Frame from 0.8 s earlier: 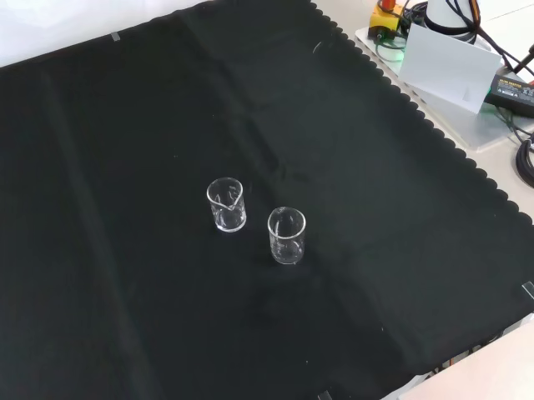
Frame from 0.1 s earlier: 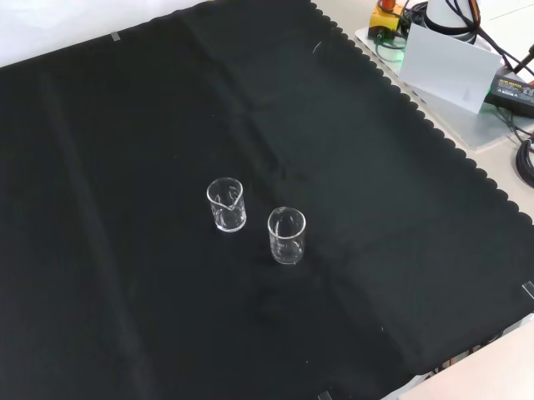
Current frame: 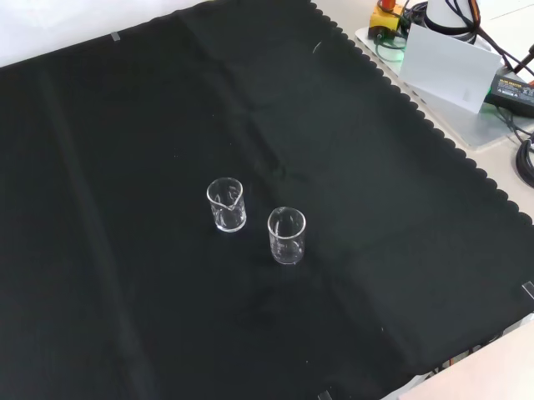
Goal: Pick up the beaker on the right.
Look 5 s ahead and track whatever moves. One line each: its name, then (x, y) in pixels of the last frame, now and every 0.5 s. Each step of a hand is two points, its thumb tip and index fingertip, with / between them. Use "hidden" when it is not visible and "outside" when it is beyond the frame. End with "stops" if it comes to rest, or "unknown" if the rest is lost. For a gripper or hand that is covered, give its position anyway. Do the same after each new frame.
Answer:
white and black robot hand: outside outside (265, 12)/(212, 1) (254, 35)/(202, 26) (237, 68)/(183, 61) (235, 92)/(175, 88) (241, 130)/(180, 136) (245, 151)/(184, 163) (246, 162)/(186, 177) (250, 171)/(191, 190) (254, 178)/(196, 198)

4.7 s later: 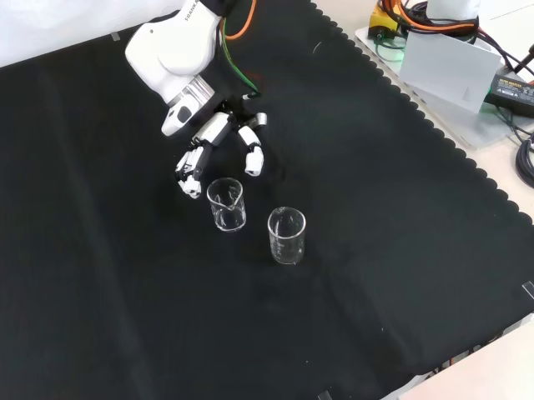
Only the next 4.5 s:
clear glass beaker: (227, 205) (227, 205) (227, 205) (227, 205) (227, 205) (227, 205) (228, 205) (229, 205) (232, 198) (229, 185)
white and black robot hand: (253, 173)/(194, 194) (254, 181)/(198, 201) (256, 189)/(201, 208) (253, 193)/(200, 211) (251, 197)/(198, 214) (250, 201)/(198, 215) (251, 203)/(201, 216) (252, 204)/(209, 215) (255, 197)/(214, 204) (252, 186)/(209, 192)

